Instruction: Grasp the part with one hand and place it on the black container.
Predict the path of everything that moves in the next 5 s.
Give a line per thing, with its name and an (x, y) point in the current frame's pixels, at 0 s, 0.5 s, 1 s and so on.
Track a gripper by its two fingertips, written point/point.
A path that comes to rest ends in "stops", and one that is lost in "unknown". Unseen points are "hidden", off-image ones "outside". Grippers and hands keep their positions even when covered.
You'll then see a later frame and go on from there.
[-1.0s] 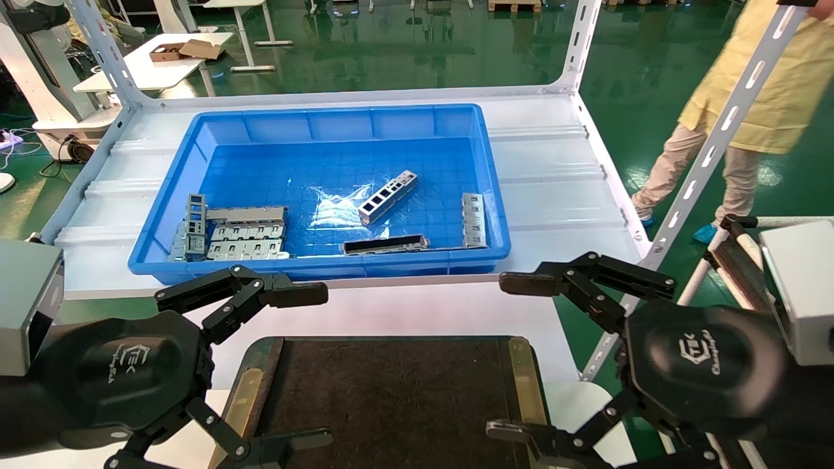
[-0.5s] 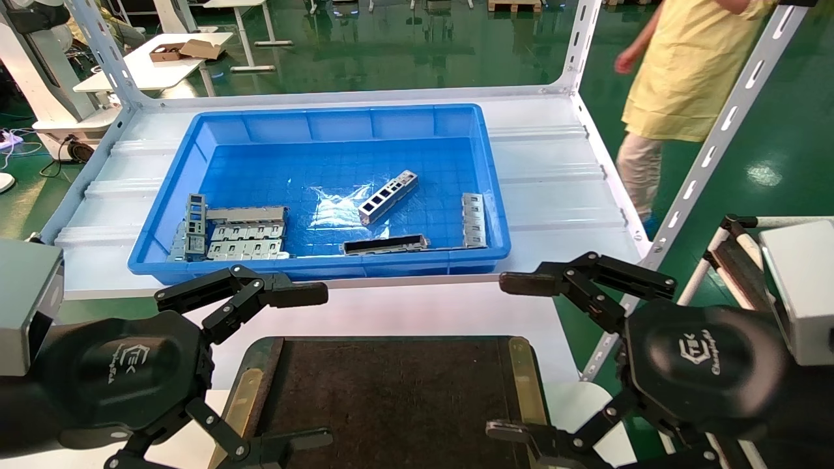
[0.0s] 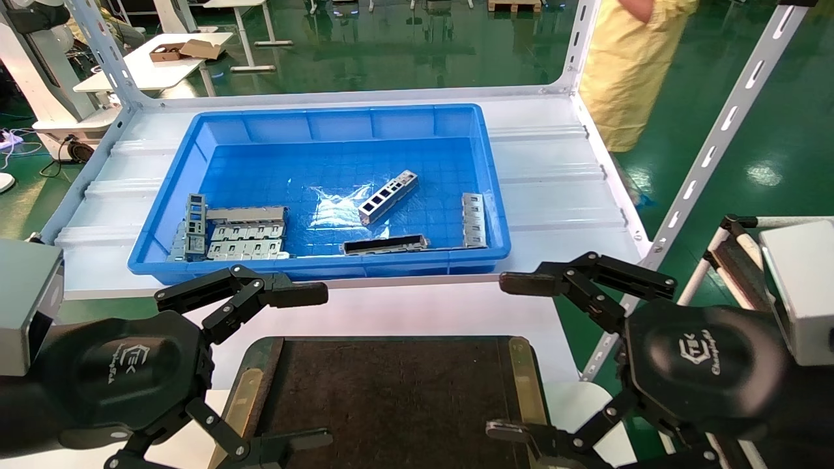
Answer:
perforated silver metal bracket: (388, 197) (388, 197) (388, 197) (388, 197) (388, 197) (388, 197) (388, 197) (388, 197) (395, 184) (412, 153) (432, 185)
robot's left gripper: (318, 415)/(316, 303) (339, 360)/(328, 267) (381, 274)/(358, 210) (405, 215)/(375, 171) (403, 199)/(370, 167) (390, 203)/(355, 177) (385, 211)/(352, 188) (381, 213)/(358, 197) (379, 197)/(370, 190) (393, 161)/(386, 156) (400, 205)/(395, 197)
robot's right gripper: (542, 417)/(543, 302) (542, 417)/(543, 302) (542, 417)/(543, 302) (542, 417)/(543, 302) (542, 417)/(543, 302) (542, 417)/(543, 302) (538, 410)/(540, 306) (526, 388)/(529, 320) (520, 364)/(521, 339) (519, 354)/(520, 348) (519, 354)/(520, 348)

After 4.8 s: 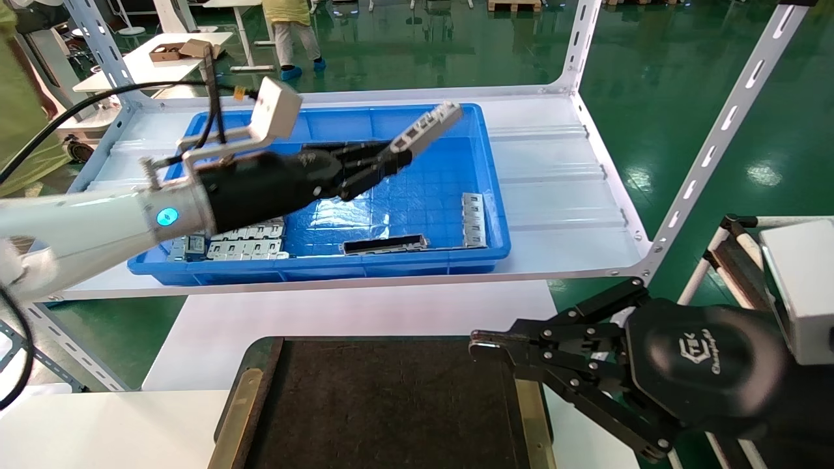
perforated silver metal bracket: (422, 134) (446, 262) (444, 382) (404, 398) (398, 391) (402, 385) (402, 389) (400, 394) stops
robot's left gripper: (399, 171)/(393, 165) (404, 285)/(400, 276) (409, 417)/(404, 406) (389, 430)/(381, 425) (389, 409)/(380, 407) (398, 407)/(389, 407) (393, 412)/(385, 412) (394, 413)/(384, 414) (392, 398)/(374, 398) (395, 384)/(362, 379) (377, 399)/(342, 379)
robot's right gripper: (519, 354)/(520, 348) (519, 354)/(520, 348) (519, 354)/(520, 348) (519, 354)/(520, 348) (519, 354)/(520, 348) (519, 354)/(520, 348) (519, 354)/(520, 348) (519, 355)/(520, 347) (521, 370)/(522, 334) (530, 397)/(532, 314) (540, 413)/(541, 304)

